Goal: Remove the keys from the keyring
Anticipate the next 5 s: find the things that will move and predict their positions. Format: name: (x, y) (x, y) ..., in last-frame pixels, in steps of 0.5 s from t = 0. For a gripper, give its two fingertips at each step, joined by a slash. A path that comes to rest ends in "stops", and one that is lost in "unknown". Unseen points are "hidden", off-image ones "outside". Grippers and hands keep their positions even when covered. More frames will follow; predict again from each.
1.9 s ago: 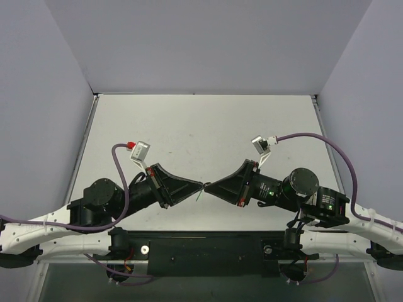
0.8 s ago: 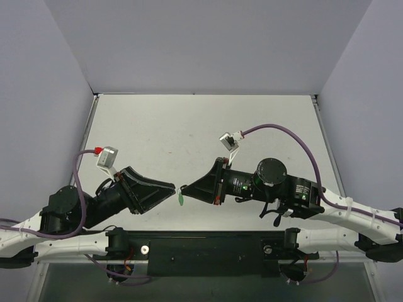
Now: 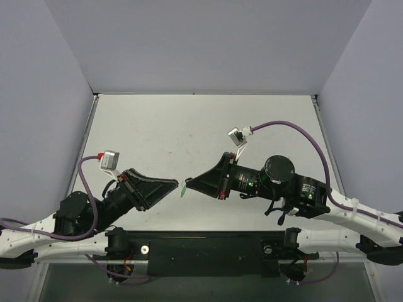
green key tag: (183, 191) (185, 189) (185, 187) (181, 194) (180, 204) (178, 213) (177, 217) (180, 209) (185, 200) (189, 191) (189, 189)
thin metal keyring: (184, 183) (185, 181) (185, 180) (182, 186) (179, 195) (178, 204) (177, 209) (180, 202) (185, 193) (190, 184) (192, 181)
small silver key: (191, 182) (192, 181) (192, 180) (188, 186) (185, 194) (184, 203) (183, 208) (186, 201) (191, 192) (197, 183) (199, 180)
robot's left gripper: (178, 181)/(177, 182) (180, 177)/(180, 178) (184, 179)/(184, 179) (181, 182)/(181, 182) (178, 194)/(178, 194) (177, 202)/(177, 202) (177, 210)/(177, 210) (156, 189)/(157, 193) (180, 180)/(181, 182) (186, 177)/(187, 179) (190, 178)/(191, 179)
robot's right gripper: (187, 183)/(188, 182) (188, 181)/(188, 180) (187, 180)/(188, 180) (185, 185)/(185, 184) (180, 196)/(181, 195) (179, 203)/(180, 203) (179, 212)/(180, 211) (182, 203)/(183, 202) (187, 191)/(188, 190) (191, 183)/(191, 183) (194, 181)/(194, 180)

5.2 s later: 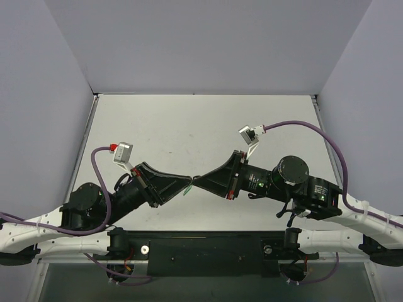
green key tag: (188, 190) (187, 193) (189, 204) (190, 215) (191, 221) (189, 202) (192, 194) (191, 189) (191, 189) (192, 189) (195, 199)
thin metal keyring: (192, 181) (192, 182) (191, 194) (191, 206) (190, 213) (189, 194) (192, 186) (191, 181) (192, 181) (193, 181) (194, 191)
small silver key: (199, 180) (198, 182) (197, 193) (197, 205) (196, 211) (196, 194) (199, 186) (198, 182) (198, 182) (200, 182) (200, 191)
robot's left gripper: (192, 178)/(192, 179) (192, 181)/(192, 181) (193, 199)/(193, 199) (194, 216)/(194, 216) (185, 210)/(188, 217) (178, 183)/(179, 186) (181, 173)/(182, 174) (185, 172)/(186, 174) (192, 176)/(192, 177) (192, 177)/(192, 178) (194, 180)/(194, 180)
robot's right gripper: (194, 181)/(194, 180) (194, 182)/(194, 181) (195, 200)/(195, 199) (194, 216)/(195, 214) (192, 212)/(192, 211) (192, 194)/(192, 193) (198, 184)/(198, 183) (194, 183)/(194, 182) stops

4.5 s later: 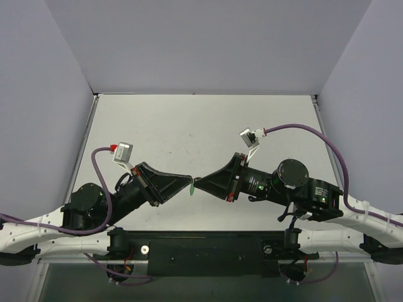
green key tag: (192, 189) (195, 200) (198, 210) (201, 221) (199, 213) (196, 206) (194, 198) (196, 193) (198, 194) (197, 197) (203, 210)
thin metal keyring: (193, 181) (194, 191) (195, 202) (195, 212) (196, 206) (197, 199) (197, 192) (197, 186) (198, 186) (200, 187) (202, 199)
small silver key: (200, 182) (200, 192) (200, 202) (201, 212) (202, 206) (203, 200) (203, 193) (203, 187) (204, 186) (205, 188) (207, 199)
robot's left gripper: (192, 178)/(192, 178) (194, 181)/(194, 181) (196, 195)/(196, 195) (196, 211)/(196, 211) (195, 219)/(195, 219) (191, 213)/(192, 216) (180, 185)/(181, 187) (195, 181)/(196, 183) (197, 182)/(198, 183) (201, 183)/(201, 183) (202, 196)/(202, 196)
robot's right gripper: (195, 182)/(195, 181) (194, 185)/(195, 184) (195, 199)/(196, 198) (195, 214)/(196, 213) (194, 222)/(195, 220) (193, 217)/(194, 216) (199, 192)/(200, 191) (199, 186)/(199, 186) (199, 186)/(199, 185) (200, 188)/(200, 187) (202, 201)/(202, 200)

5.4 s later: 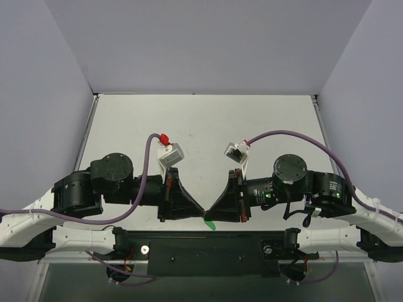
green key tag: (210, 224) (208, 232) (203, 231) (203, 215) (204, 206) (203, 199) (203, 197) (202, 196) (203, 195) (201, 200) (203, 215)
thin metal keyring: (204, 215) (206, 223) (206, 224) (204, 208) (205, 198) (203, 190) (204, 189) (204, 188) (204, 186) (203, 191) (204, 207)
small silver key: (209, 215) (211, 222) (211, 223) (210, 208) (212, 200) (210, 192) (210, 191) (210, 189) (210, 188) (209, 192) (208, 208)
robot's left gripper: (204, 213)/(204, 213) (204, 225)/(204, 225) (204, 226)/(204, 226) (197, 206)/(198, 208) (190, 189)/(192, 196) (200, 181)/(202, 186) (204, 182)/(205, 184) (204, 184)/(204, 184) (204, 183)/(204, 183) (204, 188)/(204, 188) (206, 207)/(206, 207)
robot's right gripper: (205, 215)/(205, 214) (206, 226)/(206, 225) (207, 228)/(208, 226) (207, 209)/(207, 208) (208, 200)/(208, 199) (205, 192)/(206, 191) (206, 189)/(207, 189) (205, 188)/(205, 188) (205, 187)/(205, 186) (202, 192)/(202, 191) (203, 212)/(204, 211)

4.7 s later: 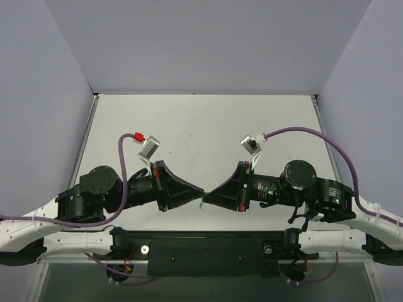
green key tag: (201, 203) (204, 221) (206, 232) (208, 235) (211, 232) (213, 227) (215, 218) (214, 207) (212, 205) (215, 210) (221, 213)
thin metal keyring: (203, 195) (204, 213) (204, 225) (205, 230) (208, 227) (211, 224) (212, 214) (213, 202) (213, 196) (214, 198) (217, 203)
small silver key: (208, 197) (208, 214) (209, 224) (210, 228) (213, 225) (217, 222) (219, 213) (219, 203) (219, 197) (220, 199) (223, 203)
robot's left gripper: (204, 193)/(204, 193) (207, 214)/(207, 214) (203, 224)/(203, 224) (203, 228)/(203, 228) (202, 229)/(202, 229) (189, 243)/(189, 243) (189, 201)/(192, 210) (201, 191)/(204, 199) (209, 193)/(210, 195) (211, 196)/(211, 196) (211, 209)/(211, 209)
robot's right gripper: (202, 197)/(202, 196) (204, 218)/(205, 217) (203, 228)/(203, 227) (206, 232)/(206, 230) (208, 229)/(209, 228) (215, 225)/(215, 223) (215, 212)/(215, 211) (216, 199)/(216, 198) (214, 197)/(215, 196) (214, 198)/(215, 197) (222, 203)/(222, 202)

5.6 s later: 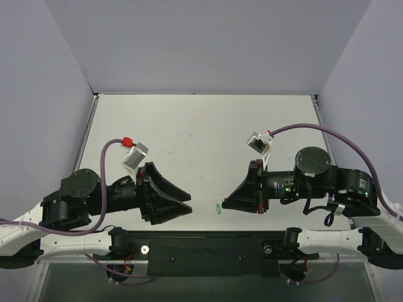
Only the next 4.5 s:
green key tag: (219, 209) (218, 211) (219, 206) (219, 204) (215, 203) (202, 191) (189, 180) (184, 180) stops
thin metal keyring: (219, 203) (219, 201) (221, 201) (221, 199) (217, 195) (201, 185) (185, 175) (182, 174) stops
small silver key: (226, 204) (225, 203) (226, 202) (224, 224) (222, 251) (222, 251) (222, 251) hidden hidden hidden
robot's left gripper: (192, 196)/(194, 208) (211, 191)/(215, 201) (220, 197)/(220, 197) (220, 196)/(220, 196) (214, 192)/(214, 192) (199, 182)/(199, 182) (183, 174)/(183, 174) (181, 174)/(181, 174) stops
robot's right gripper: (223, 204)/(223, 202) (221, 202)/(222, 201) (222, 202)/(222, 201) (226, 205)/(227, 199) (225, 193)/(229, 189) (222, 214)/(231, 211) (211, 247)/(219, 241) (213, 254)/(222, 249) (211, 255)/(220, 251) (212, 254)/(214, 253)

